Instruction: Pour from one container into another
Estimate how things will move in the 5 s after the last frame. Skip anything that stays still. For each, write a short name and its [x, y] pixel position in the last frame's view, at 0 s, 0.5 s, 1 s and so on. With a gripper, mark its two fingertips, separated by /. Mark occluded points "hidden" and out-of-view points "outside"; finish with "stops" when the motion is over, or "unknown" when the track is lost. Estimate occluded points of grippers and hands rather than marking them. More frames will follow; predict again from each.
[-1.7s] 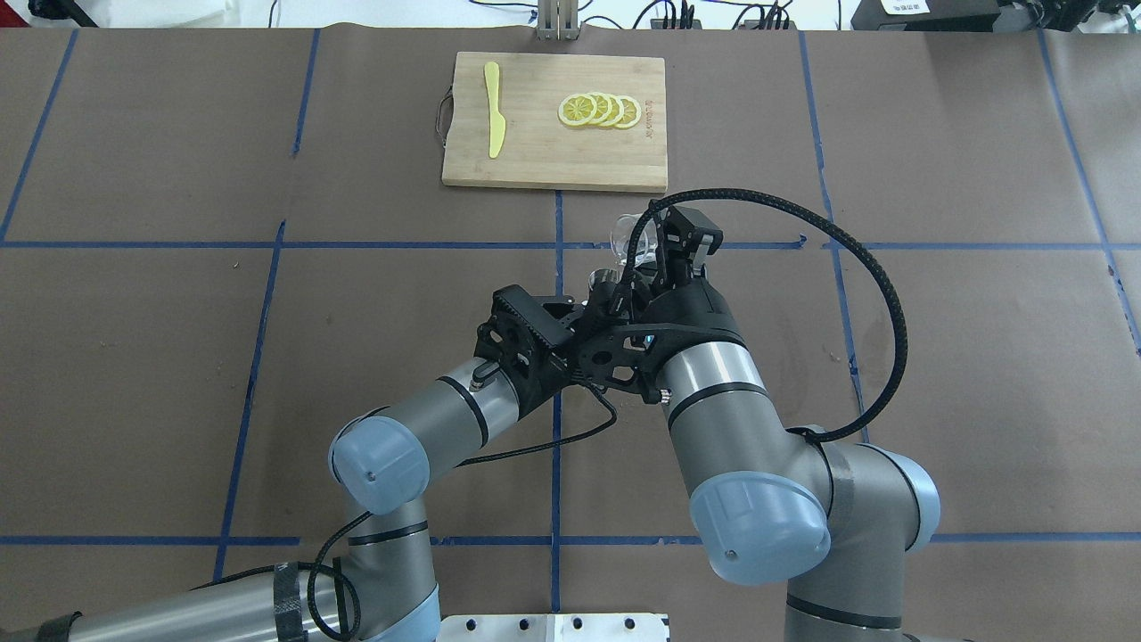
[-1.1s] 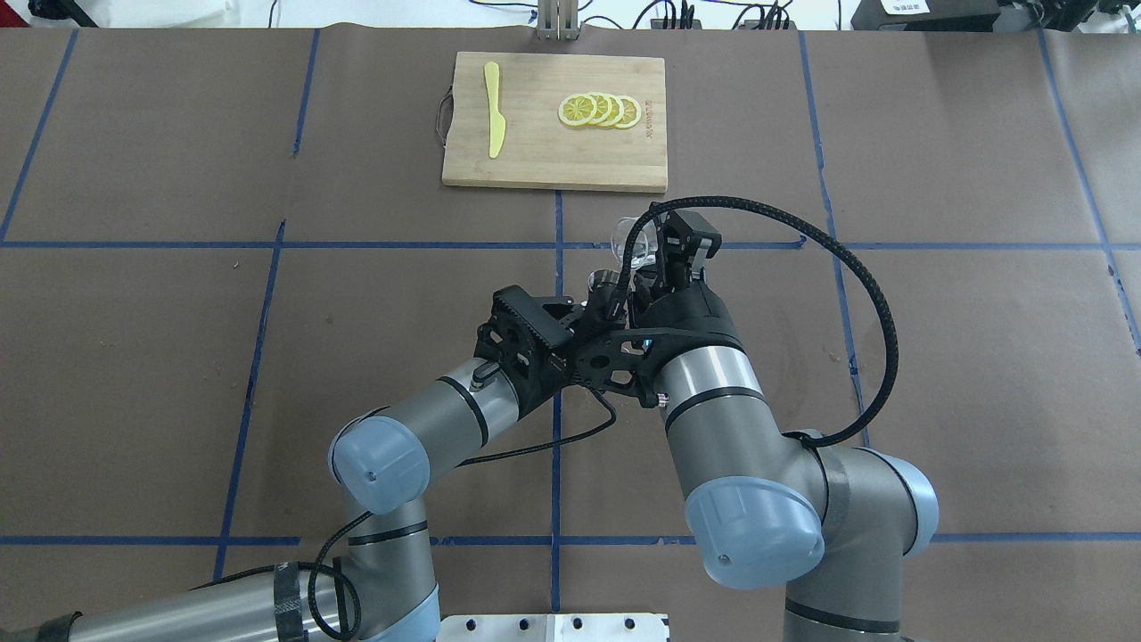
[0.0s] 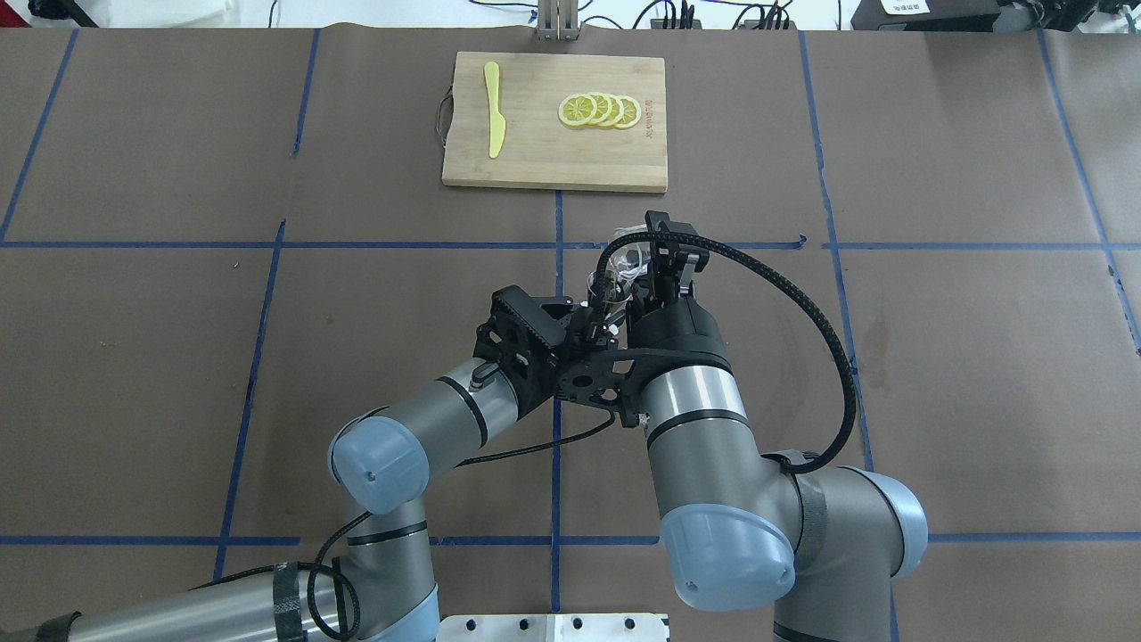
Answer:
steel jigger: [601, 298] [601, 298] [600, 298] [592, 297] [584, 295] [576, 294] [507, 246] [437, 198] [378, 156] [330, 120] [297, 98]
small clear glass: [629, 255] [626, 251] [623, 246] [632, 236] [641, 227] [651, 218] [701, 216] [751, 215] [799, 223] [844, 241] [872, 281]
robot's left gripper: [616, 304]/[627, 314] [616, 304]/[627, 314] [615, 304]/[627, 314] [612, 303]/[623, 313] [608, 302]/[620, 312] [592, 292]/[603, 302] [544, 242]/[557, 251] [455, 183]/[470, 189] [392, 133]/[407, 138] [343, 102]/[359, 106] [308, 89]/[323, 93]
robot's right gripper: [637, 249]/[651, 212] [627, 247]/[643, 210] [623, 245]/[643, 209] [616, 241]/[645, 206] [612, 228]/[653, 198] [625, 215]/[674, 192] [653, 213]/[705, 197] [704, 220]/[751, 212] [777, 204]/[823, 201] [827, 234]/[871, 231] [856, 264]/[897, 269]

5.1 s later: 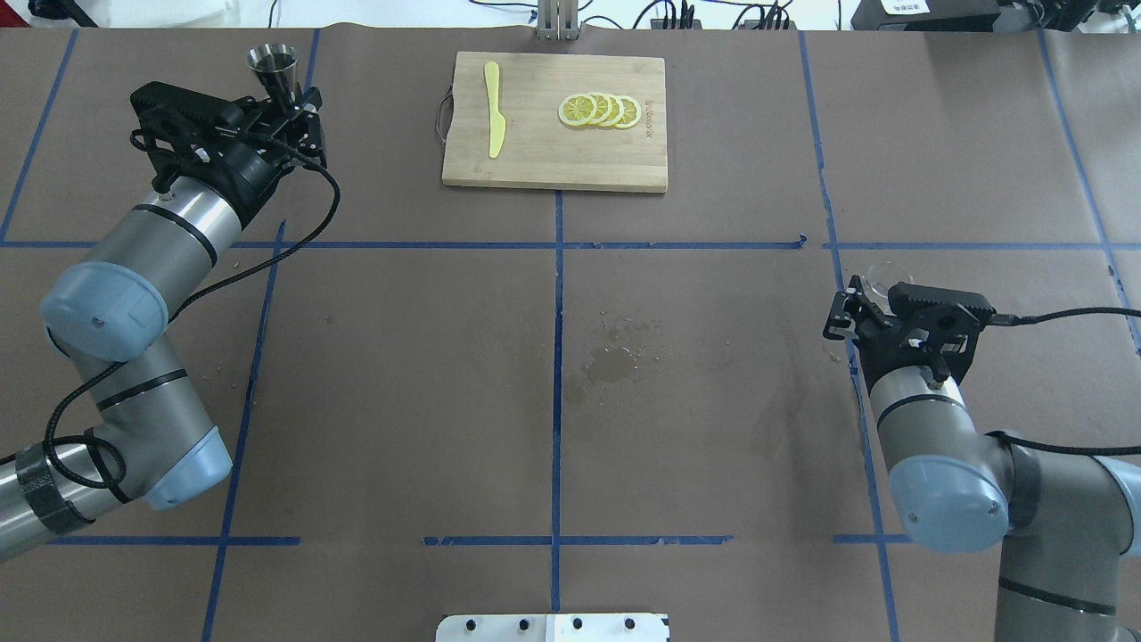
steel jigger: [291, 95] [282, 95] [282, 95] [282, 95] [282, 95] [282, 95] [274, 100] [235, 116] [157, 139] [78, 162] [59, 181]
small clear glass: [875, 298] [877, 352] [878, 362] [880, 369] stops
robot's left gripper: [303, 88]/[318, 92] [294, 89]/[309, 93] [293, 89]/[309, 93] [294, 89]/[309, 93] [293, 89]/[309, 94] [294, 90]/[310, 94] [294, 91]/[309, 95] [243, 115]/[259, 118] [127, 136]/[143, 136] [86, 156]/[103, 157] [78, 170]/[93, 169]
robot's right gripper: [855, 282]/[895, 287] [850, 333]/[889, 338] [857, 351]/[894, 356] [860, 354]/[896, 361] [852, 353]/[907, 364] [850, 359]/[921, 370] [869, 395]/[944, 401] [897, 398]/[976, 404] [957, 360]/[1038, 372] [962, 352]/[1043, 365] [963, 351]/[1043, 364]

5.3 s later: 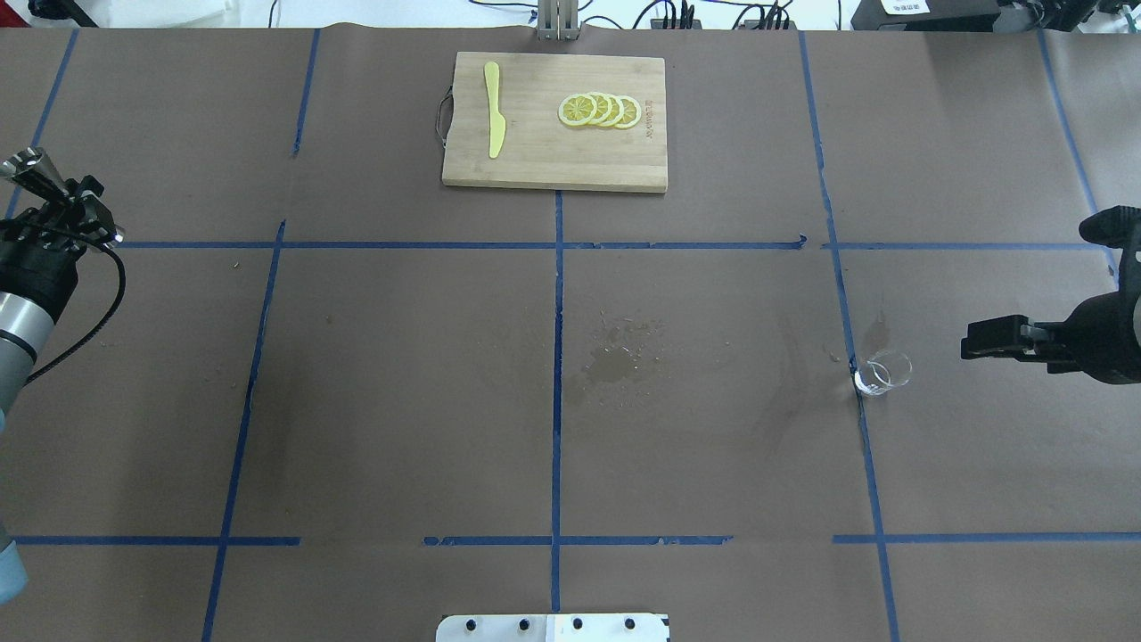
steel jigger: [55, 191] [76, 226] [100, 256] [140, 277] [160, 293] [168, 300] [180, 305] [187, 307] stops
robot's left gripper: [81, 183]/[95, 180] [88, 213]/[102, 209] [112, 240]/[126, 237] [159, 261]/[173, 258] [170, 275]/[184, 272] [176, 284]/[190, 281] [188, 288]/[202, 285] [194, 289]/[208, 287] stops
robot's right gripper: [967, 349]/[1047, 362] [997, 351]/[1079, 355] [1023, 355]/[1106, 352] stops

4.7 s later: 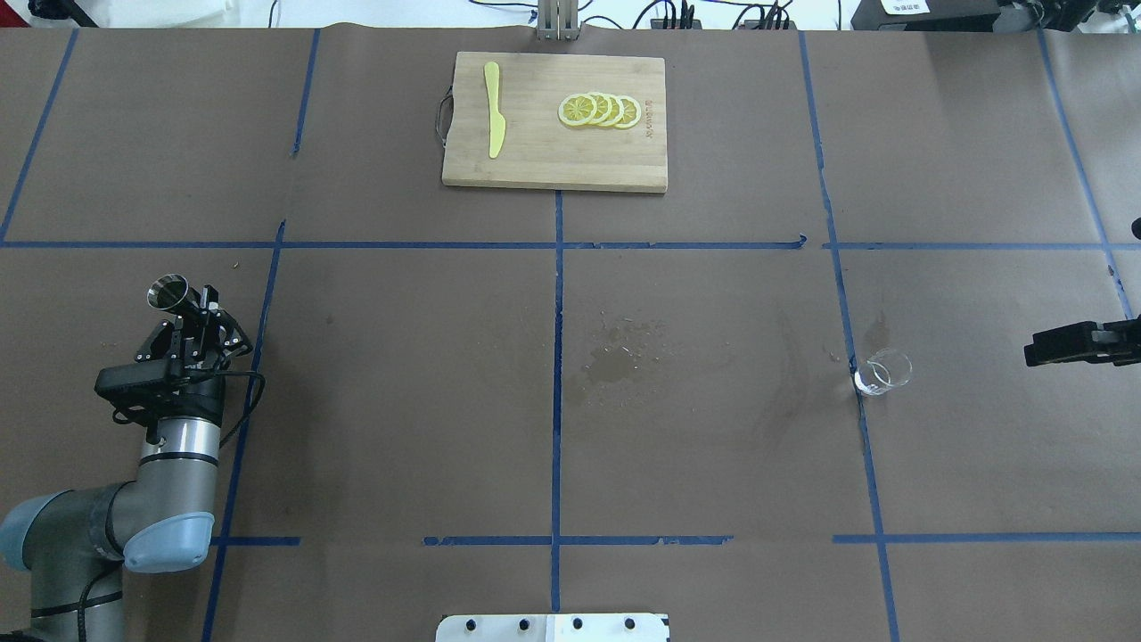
steel jigger: [193, 307] [197, 312] [200, 314] [202, 316] [203, 317] [204, 320] stops
robot's left gripper: [199, 289]/[213, 287] [205, 295]/[219, 293] [207, 297]/[225, 295] [207, 298]/[226, 296] [208, 298]/[226, 295] [208, 297]/[227, 295] [204, 298]/[229, 294] [202, 298]/[230, 294] [184, 308]/[247, 298] stops

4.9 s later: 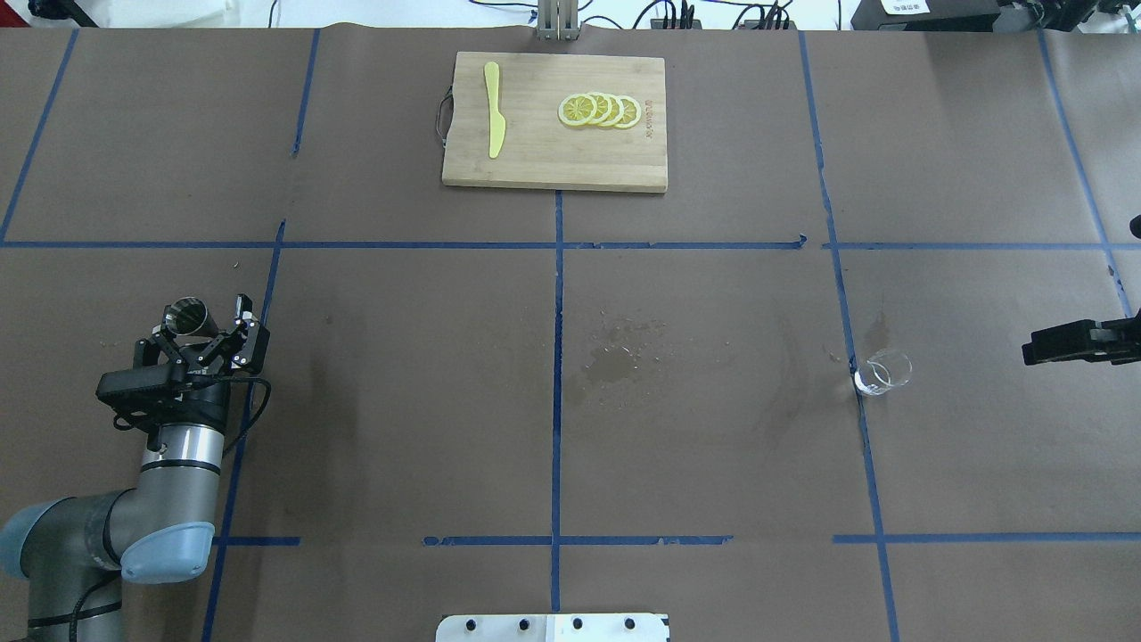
robot's left gripper: [179, 306]/[246, 296] [171, 309]/[238, 299] [160, 315]/[229, 307] [166, 326]/[235, 318] [136, 336]/[207, 330] [150, 352]/[221, 347] [129, 363]/[203, 363] [121, 372]/[200, 375] [97, 327]/[182, 339] [45, 245]/[130, 275] outside/[58, 237]
robot's right gripper: [1029, 355]/[1109, 354] [1030, 355]/[1110, 355] [1031, 356]/[1111, 355] [1036, 354]/[1116, 353] [1038, 355]/[1118, 353] [1038, 354]/[1119, 353] [1040, 355]/[1121, 352] [1043, 353]/[1124, 350] [1043, 352]/[1123, 349] [1057, 348]/[1136, 344] [1085, 344]/outside

